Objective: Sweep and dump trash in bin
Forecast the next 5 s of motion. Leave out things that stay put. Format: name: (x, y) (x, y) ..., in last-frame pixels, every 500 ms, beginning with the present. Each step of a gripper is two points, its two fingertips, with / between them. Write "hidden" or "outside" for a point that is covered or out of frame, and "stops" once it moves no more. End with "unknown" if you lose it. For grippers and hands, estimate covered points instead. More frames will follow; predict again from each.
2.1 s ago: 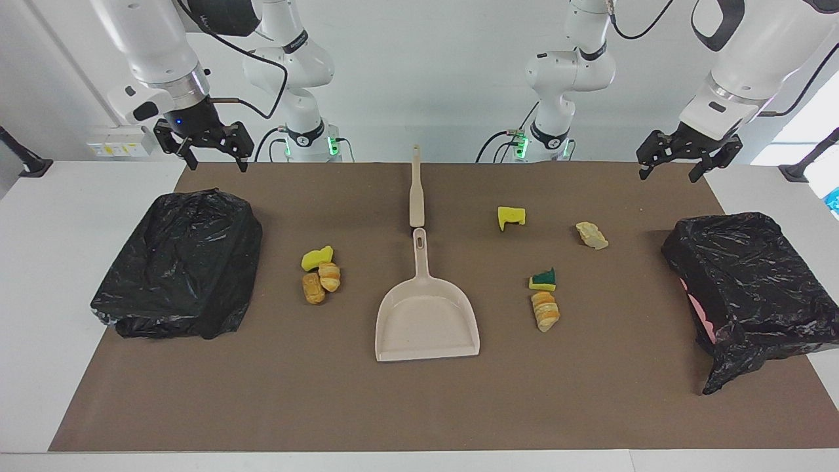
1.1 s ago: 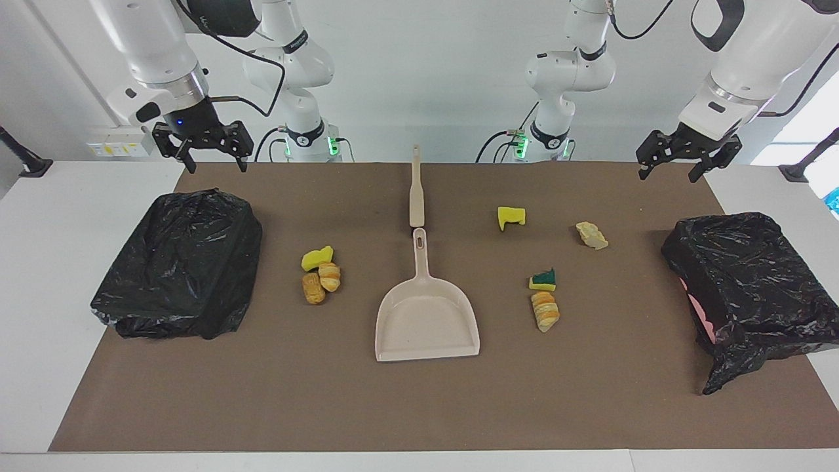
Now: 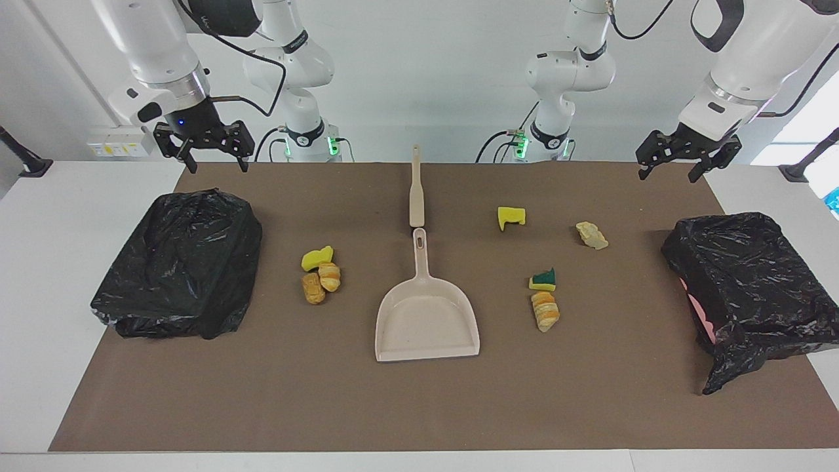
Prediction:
robot's left gripper: (645, 176)/(692, 178) (645, 176)/(691, 178) (642, 175)/(688, 178) (640, 176)/(685, 178) (640, 176)/(685, 178) (634, 178)/(680, 180) (571, 192)/(612, 197) (503, 190)/(541, 194) (440, 183)/(474, 187) (405, 165)/(436, 168) (403, 170)/(433, 172)

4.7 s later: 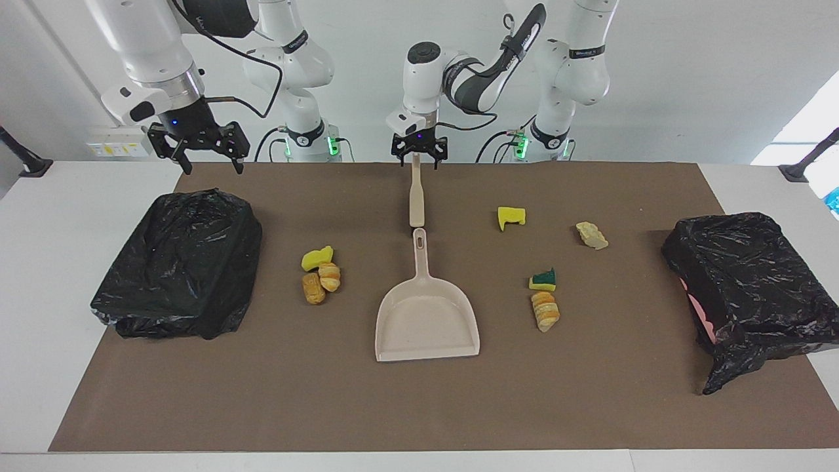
beige dustpan: (426, 312) (426, 312) (426, 312) (426, 312) (426, 312) (426, 312) (426, 312) (426, 312) (427, 312) (435, 310) (436, 291)
beige hand brush: (417, 194) (417, 194) (417, 194) (426, 193) (456, 203) (507, 231) (564, 263) (591, 287) (590, 296) stops
robot's left gripper: (402, 165)/(433, 168) (403, 174)/(430, 176) (405, 176)/(423, 177) (419, 176)/(427, 176) (438, 167)/(446, 166) (489, 203)/(498, 201) (541, 234)/(550, 232) (586, 261)/(595, 260) (573, 267)/(583, 267) (575, 268)/(585, 267) (586, 268)/(596, 269)
robot's right gripper: (191, 171)/(239, 171) (192, 174)/(239, 173) (192, 177)/(239, 177) (214, 192)/(260, 191) (272, 221)/(315, 222) (334, 251)/(372, 252) (393, 253)/(429, 251) (397, 261)/(430, 258) (405, 260)/(429, 257) (413, 260)/(424, 257) (387, 246)/(396, 238)

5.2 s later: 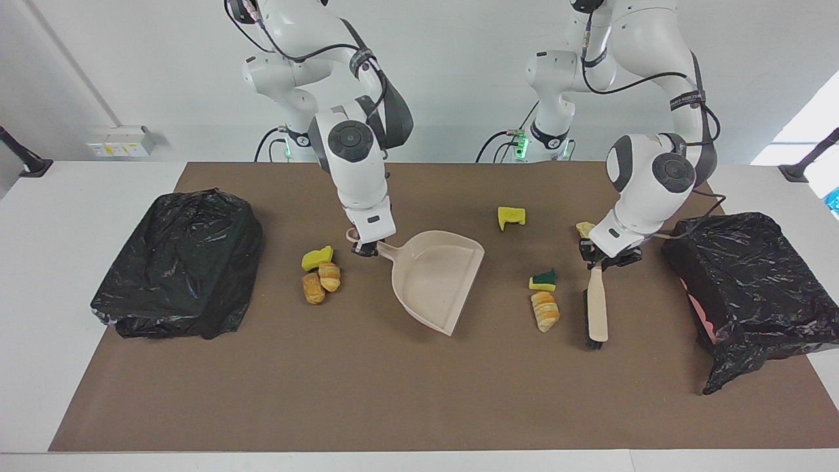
beige hand brush: (595, 296) (583, 293) (546, 276) (490, 256) (482, 250) (542, 254) (599, 228) (600, 214) (563, 226) (506, 230) (466, 222)
striped croissant: (545, 311) (545, 311) (517, 296) (446, 261) (434, 260) (433, 262) (433, 262) (433, 262) (433, 262) (432, 265) (431, 274)
small green and yellow sponge piece: (543, 281) (543, 281) (523, 269) (468, 249) (454, 247) (455, 248) (455, 248) (455, 248) (455, 248) (449, 249) (432, 254)
pale bread piece: (591, 235) hidden (591, 235) (591, 235) (591, 235) (591, 235) (591, 235) (591, 235) (555, 246) (494, 249) (454, 244)
notched yellow sponge piece: (511, 216) (511, 216) (511, 216) (511, 216) (511, 216) (511, 216) (511, 216) (511, 216) (510, 216) (502, 214) (490, 211)
robot's left gripper: (591, 268)/(601, 269) (584, 266)/(594, 268) (553, 249)/(562, 252) (498, 227)/(506, 230) (472, 217)/(481, 218) (516, 232)/(524, 229) (571, 217)/(577, 210) (575, 197)/(582, 191) (544, 208)/(551, 204) (492, 205)/(500, 204) (451, 200)/(460, 200)
robot's right gripper: (376, 253)/(382, 243) (379, 265)/(381, 254) (392, 259)/(393, 248) stops

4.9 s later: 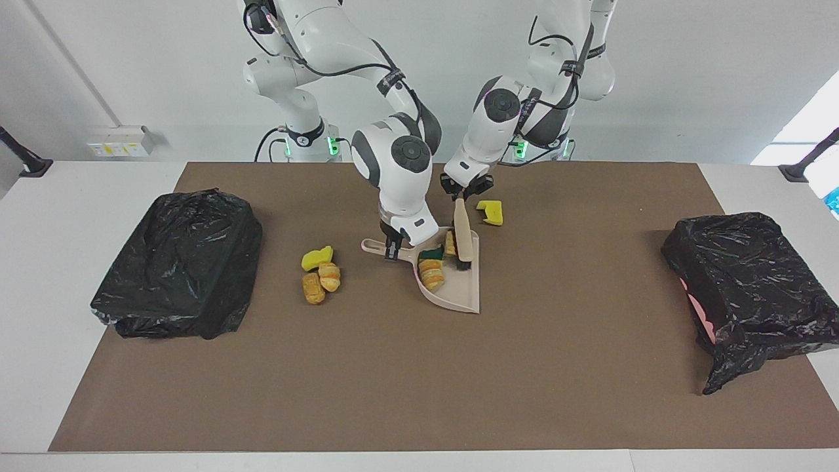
beige dustpan: (443, 266) (442, 266) (438, 261) (433, 256) (431, 256) (431, 256) (431, 256) (431, 256) (430, 258) (392, 265) (311, 260)
beige hand brush: (461, 227) (481, 208) (493, 187) (492, 179) (476, 208) (454, 231) (443, 242) (466, 247) (485, 235) (498, 230) (474, 219)
striped croissant: (431, 274) (431, 274) (428, 270) (423, 266) (422, 266) (427, 271) (432, 275) (433, 275) (432, 277) (388, 286) (298, 283)
small green and yellow sponge piece: (433, 254) (432, 254) (427, 250) (420, 246) (418, 246) (416, 253) (413, 260) (417, 260) (418, 262) (380, 267) (295, 258)
pale bread piece: (454, 244) (457, 246) (456, 241) (448, 234) (447, 234) (434, 240) (425, 247) (442, 251) (449, 254) (414, 264) (333, 260)
notched yellow sponge piece: (490, 211) (490, 211) (490, 211) (490, 211) (474, 232) (451, 252) (443, 264) (454, 271) (457, 276) (419, 288) (331, 287)
robot's left gripper: (455, 200)/(464, 200) (458, 192)/(466, 190) (471, 168)/(477, 162) (463, 171)/(468, 166) (458, 193)/(465, 190) (432, 208)/(440, 206) (422, 218)/(429, 216) (445, 223)/(452, 221) (460, 206)/(466, 204) (486, 206)/(494, 203) (459, 190)/(468, 189)
robot's right gripper: (391, 259)/(392, 249) (390, 259)/(392, 249) (390, 257)/(391, 247) (379, 261)/(379, 251) (379, 261)/(379, 251) (380, 261)/(379, 251) (379, 261)/(379, 251) (379, 261)/(379, 251) (379, 261)/(379, 251) (347, 262)/(349, 252) (254, 244)/(260, 233)

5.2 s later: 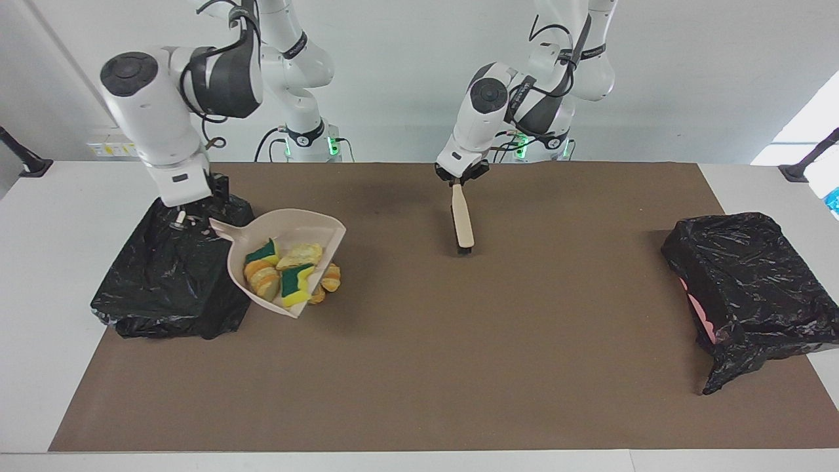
beige dustpan: (279, 256) (175, 236) (127, 226) (125, 223) (123, 220) (122, 219) (121, 216) (121, 212) (156, 202) (209, 196) (274, 223)
striped croissant: (262, 279) (154, 257) (114, 246) (141, 242) (174, 238) (183, 244) stops
small green and yellow sponge piece: (261, 253) (157, 233) (114, 221) (123, 219) (134, 216) (137, 216) (142, 215) (177, 221) hidden hidden (197, 224)
pale bread piece: (300, 257) (195, 239) (155, 231) (182, 236) (214, 243) (214, 243) (214, 243) (214, 243) (214, 243) (214, 243) hidden
notched yellow sponge piece: (296, 285) (187, 266) (150, 257) (172, 253) (193, 251) (194, 258) stops
robot's left gripper: (451, 185)/(459, 185) (443, 182)/(451, 182) (446, 194)/(475, 190) (480, 213)/(511, 208) (540, 223)/(572, 216) (597, 211)/(634, 208) (632, 196)/(674, 195) (636, 196)/(680, 196) (642, 188)/(687, 190) stops
robot's right gripper: (213, 236)/(222, 225) (102, 209)/(113, 199) (45, 194)/(54, 183) (45, 207)/(47, 194) (51, 214)/(47, 200) (52, 200)/(53, 186) (59, 184)/(62, 171) (67, 180)/(71, 167) (70, 127)/(81, 117) (191, 146)/(206, 143) (289, 175)/(304, 175)

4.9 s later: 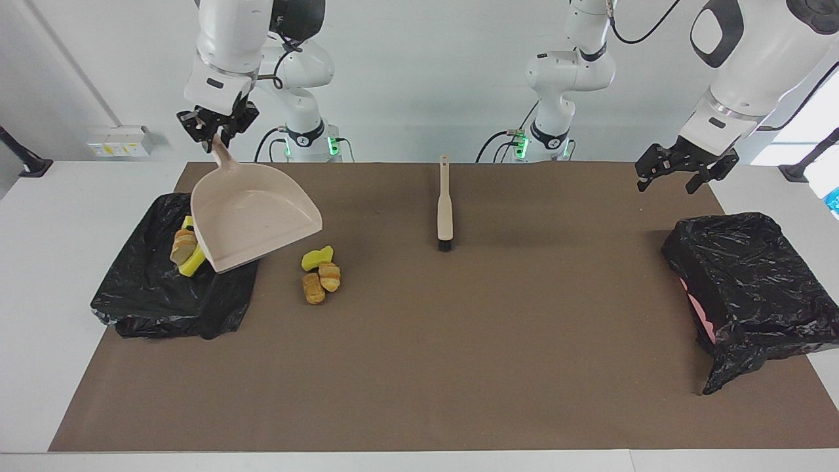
beige dustpan: (249, 208) (352, 269) (369, 283) (444, 340) (454, 336) stops
robot's right gripper: (264, 163)/(279, 163) (367, 224)/(381, 225) (432, 274)/(445, 276) (441, 283)/(453, 283) (447, 279)/(462, 279) (428, 279)/(466, 279) (411, 239)/(451, 240) (410, 189)/(447, 190) (422, 177)/(454, 178) (427, 178)/(457, 179) (438, 180)/(447, 180)

